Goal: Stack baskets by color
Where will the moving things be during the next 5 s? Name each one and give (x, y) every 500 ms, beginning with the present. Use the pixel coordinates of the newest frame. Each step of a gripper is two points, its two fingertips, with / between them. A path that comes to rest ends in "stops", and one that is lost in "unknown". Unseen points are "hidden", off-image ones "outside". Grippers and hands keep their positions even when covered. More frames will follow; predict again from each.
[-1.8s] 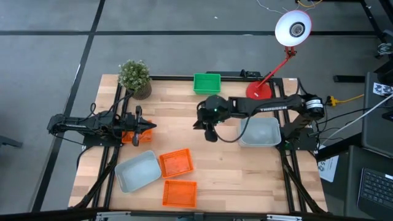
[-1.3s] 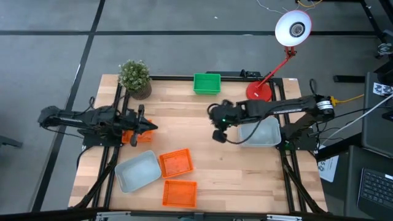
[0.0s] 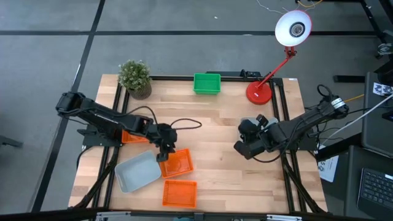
orange basket: (176, 163) (176, 162) (176, 161) (176, 160) (176, 160) (176, 160) (167, 148) (148, 133) (141, 132) (135, 131) (136, 131)
robot's left gripper: (176, 148)/(176, 152) (179, 151)/(179, 155) (180, 150)/(180, 154) (182, 147)/(182, 151) (175, 149)/(175, 153) (173, 153)/(173, 154) (170, 138)/(170, 138) (133, 120)/(133, 120) (126, 120)/(126, 120) (132, 121)/(132, 121) (135, 121)/(135, 121)

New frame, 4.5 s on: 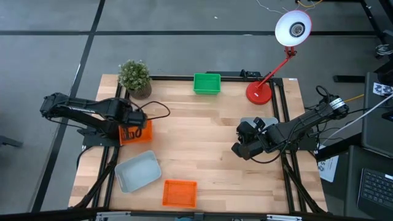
orange basket: (180, 193) (180, 193) (180, 193) (180, 193) (180, 193) (180, 193) (180, 193) (173, 176) (165, 154) (157, 133) (148, 129)
robot's left gripper: (132, 121)/(132, 121) (135, 121)/(135, 121) (135, 119)/(135, 122) (169, 144)/(169, 147) (177, 172)/(176, 175) (178, 179)/(177, 183) (178, 176)/(176, 182) (179, 179)/(178, 185) (179, 175)/(179, 175) (155, 122)/(155, 122) (134, 116)/(134, 116)

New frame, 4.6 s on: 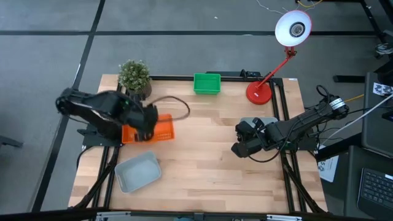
orange basket: (155, 128) (147, 129) (138, 130) stops
gray basket: (138, 171) (138, 171) (138, 171) (138, 171) (138, 171) (138, 171) (138, 171) (138, 171) (139, 172) (184, 150) (195, 144)
robot's left gripper: (151, 117)/(151, 117) (132, 118)/(132, 118) (133, 119)/(133, 119) (136, 118)/(136, 120) (143, 117)/(143, 120) (154, 122)/(154, 125) (153, 122)/(153, 125) (141, 147)/(142, 149) (154, 159)/(154, 159) (175, 147)/(175, 147) (149, 129)/(149, 129)

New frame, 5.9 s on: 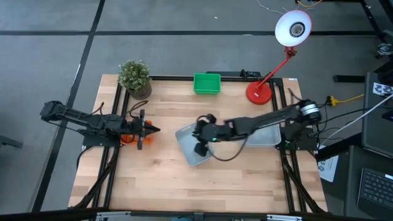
gray basket: (195, 144) (195, 144) (195, 144) (198, 143) (204, 142) (204, 142) (211, 144) stops
robot's right gripper: (193, 135)/(194, 133) (181, 130)/(182, 128) (185, 128)/(186, 126) (205, 146)/(206, 144) (212, 124)/(213, 122) (204, 147)/(204, 145) (220, 146)/(221, 144) (216, 137)/(216, 135) (203, 138)/(203, 136) (211, 131)/(212, 126) (217, 132)/(218, 124)

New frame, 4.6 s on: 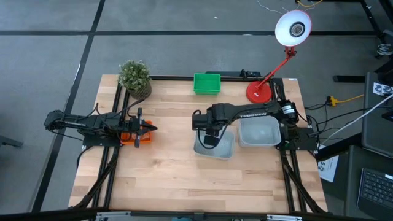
gray basket: (214, 144) (214, 144) (214, 144) (211, 144) (232, 139) (259, 133) (265, 129) (265, 126) (262, 128) (260, 129) (259, 129)
robot's right gripper: (212, 130)/(213, 125) (217, 132)/(219, 125) (214, 137)/(216, 131) (212, 133)/(212, 133) (220, 127)/(220, 127) (256, 121)/(256, 121) (261, 119)/(261, 119) (261, 114)/(261, 114) (259, 116)/(259, 116) (258, 119)/(258, 116) (257, 115)/(257, 111)

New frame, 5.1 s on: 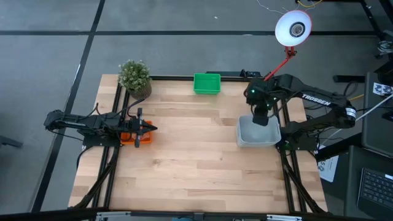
robot's right gripper: (255, 114)/(256, 110) (252, 122)/(253, 118) (240, 124)/(239, 120) (239, 124)/(239, 120) (246, 129)/(245, 124) (249, 133)/(247, 128) stops

